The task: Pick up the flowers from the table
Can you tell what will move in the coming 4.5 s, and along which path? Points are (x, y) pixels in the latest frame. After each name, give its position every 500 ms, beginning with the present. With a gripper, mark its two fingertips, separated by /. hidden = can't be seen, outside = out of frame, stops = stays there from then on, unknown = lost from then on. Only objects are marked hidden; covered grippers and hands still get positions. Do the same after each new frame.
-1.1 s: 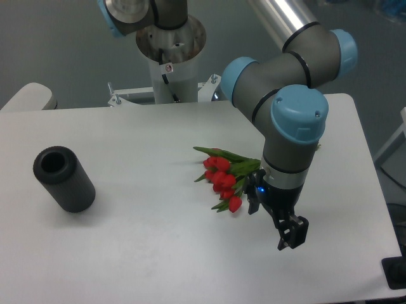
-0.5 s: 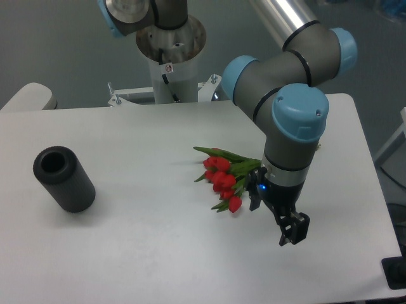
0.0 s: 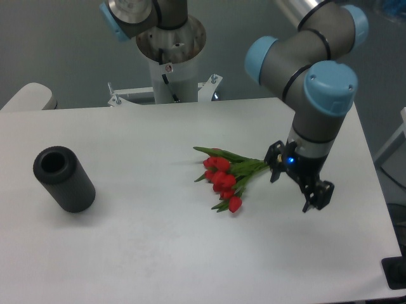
bouquet of red tulips: (241, 173) (241, 173) (241, 173) (241, 173) (241, 173) (242, 175) (240, 180) (222, 191) (190, 199) (170, 203)
gripper: (306, 210)/(276, 183) (288, 180)/(263, 156) (277, 177)/(255, 154) (263, 176)/(241, 154) (254, 178)/(233, 156) (251, 176)/(243, 166) (258, 176)/(249, 167) (243, 194)/(233, 184) (209, 209)/(198, 197) (188, 214)/(175, 203)

